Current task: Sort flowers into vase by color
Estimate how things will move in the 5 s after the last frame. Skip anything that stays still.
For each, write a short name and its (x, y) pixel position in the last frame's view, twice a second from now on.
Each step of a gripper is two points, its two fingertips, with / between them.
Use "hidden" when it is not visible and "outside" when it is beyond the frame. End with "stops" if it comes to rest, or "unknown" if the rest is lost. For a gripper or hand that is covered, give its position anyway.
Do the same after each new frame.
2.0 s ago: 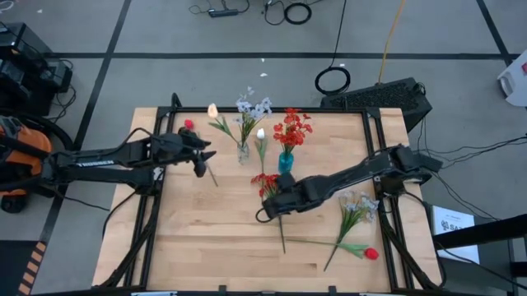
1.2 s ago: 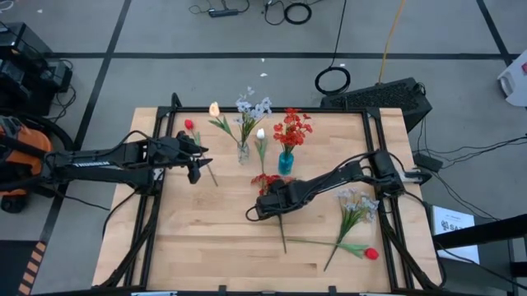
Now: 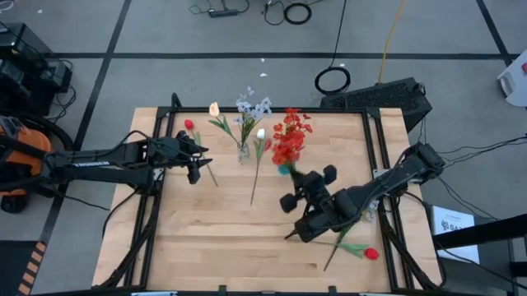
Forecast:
red flower bunch: (289, 161) (313, 138) (315, 132) (308, 130) (301, 128) (294, 129) (289, 130) (281, 136) (275, 141) (277, 143) (278, 145)
robot's right gripper: (292, 170)/(292, 170) (312, 144)/(312, 144) (297, 158)/(297, 158) (262, 170)/(262, 169) (301, 139)/(301, 139) (292, 135)/(292, 135) (287, 138)/(287, 138) (280, 144)/(280, 144) (278, 149)/(278, 149) (277, 152)/(280, 146) (286, 158)/(290, 151)

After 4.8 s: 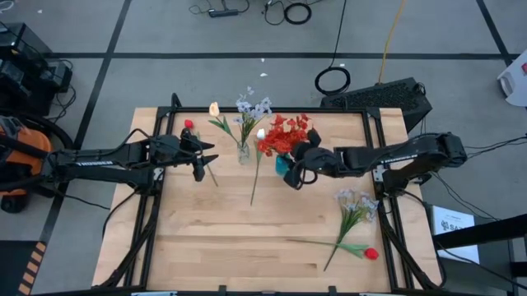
red tulip: (199, 147) (199, 147) (199, 147) (199, 147) (199, 148) (198, 149) (196, 147) (193, 146) (188, 139) (194, 127) (218, 133)
robot's left gripper: (215, 146)/(218, 155) (208, 140)/(214, 147) (195, 143)/(204, 143) (195, 149)/(203, 147) (196, 155)/(205, 153) (198, 159)/(202, 159) (194, 173)/(194, 173) (193, 174)/(193, 174) (190, 154)/(190, 154) (197, 146)/(197, 146) (224, 152)/(224, 152)
robot's right gripper: (280, 157)/(284, 150) (287, 173)/(290, 169) (299, 190)/(299, 190) (299, 191)/(299, 191) (303, 190)/(303, 190) (302, 191)/(302, 190) (302, 191)/(302, 190) (301, 191)/(301, 191) (294, 186)/(294, 186) (273, 159)/(274, 159) (264, 146)/(265, 143)

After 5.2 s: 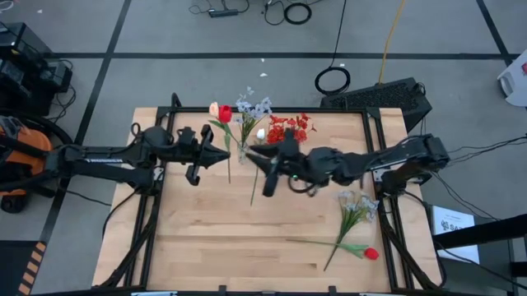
red tulip: (226, 135) (227, 136) (226, 138) (238, 137) (288, 132) (299, 143) (268, 152) (279, 150) (298, 141) (299, 137) (294, 139)
robot's right gripper: (247, 152)/(250, 147) (225, 154)/(230, 145) (227, 148)/(228, 147) (235, 143)/(235, 143) (291, 141)/(291, 141) (302, 149)/(302, 149) (260, 161)/(260, 161) (274, 163)/(274, 163) (299, 146)/(299, 146) (296, 139)/(296, 139) (291, 144)/(291, 144)

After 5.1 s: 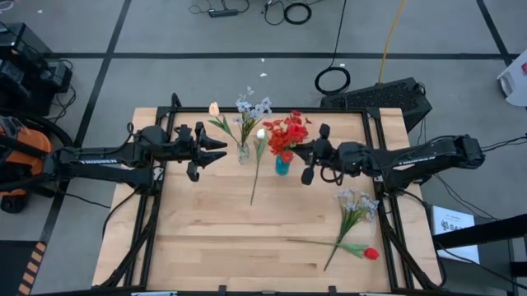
red tulip: (292, 141) (283, 147) (282, 148) (284, 154) (284, 159) stops
white tulip: (258, 159) (258, 159) (258, 159) (258, 159) (258, 159) (258, 159) (258, 159) (258, 159) (254, 165) (236, 194) (233, 199)
robot's left gripper: (227, 145)/(226, 153) (227, 145)/(226, 153) (227, 145)/(226, 153) (227, 145)/(227, 153) (228, 147)/(227, 155) (236, 165)/(237, 172) (253, 165)/(256, 168) (252, 184)/(256, 185) (249, 192)/(250, 192) (227, 220)/(227, 220) (218, 225)/(222, 227)
robot's right gripper: (289, 146)/(289, 146) (283, 155)/(283, 155) (282, 157)/(283, 155) (291, 161)/(294, 153) (302, 173)/(303, 171) (319, 190)/(319, 190) (332, 195)/(332, 195) (332, 193)/(332, 193) stops

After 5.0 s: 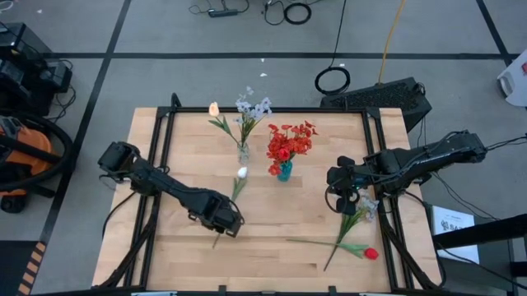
white tulip: (233, 199) (233, 199) (233, 199) (233, 201) (232, 193) (238, 140) (239, 119) (238, 115) (245, 123) (245, 124) (247, 130)
robot's left gripper: (218, 225)/(222, 227) (223, 209)/(229, 211) (230, 194)/(237, 196) (232, 200)/(236, 202) (233, 201)/(233, 201) (240, 143)/(240, 143) (244, 121)/(244, 121) (239, 117)/(239, 117) (246, 124)/(246, 124) (247, 124)/(247, 126) (241, 124)/(243, 131)
robot's right gripper: (329, 192)/(329, 192) (328, 192)/(328, 192) (328, 192)/(328, 192) (328, 192)/(328, 192) (329, 185)/(329, 185) (320, 187)/(320, 187) (313, 190)/(313, 190) (308, 191)/(308, 191) stops

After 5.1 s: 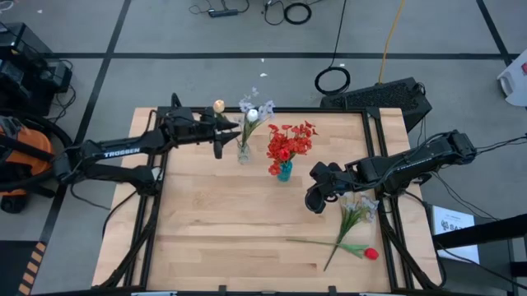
pale blue flower bunch: (351, 219) (351, 219) (351, 219) (350, 219) (349, 219) (347, 220) (341, 212) (335, 183) (333, 155) (325, 137) (318, 126)
red tulip: (346, 247) (346, 247) (346, 247) (346, 247) (346, 247) (346, 247) (345, 242) (340, 234) (334, 233) stops
robot's left gripper: (239, 125)/(241, 133) (228, 122)/(229, 131) (227, 130)/(228, 139) (227, 131)/(228, 139) (227, 131)/(228, 139) (227, 131)/(228, 139) (227, 131)/(228, 139) (227, 127)/(228, 137) (228, 127)/(229, 137) (229, 132)/(229, 142) (227, 133)/(227, 143)
robot's right gripper: (308, 191)/(308, 191) (329, 199)/(329, 199) (338, 214)/(338, 214) (348, 230)/(350, 230) (344, 233)/(352, 234) (343, 226)/(354, 228) (341, 224)/(341, 225) (331, 194)/(332, 194) (335, 171)/(335, 171) (328, 152)/(329, 152) (293, 143)/(293, 143)

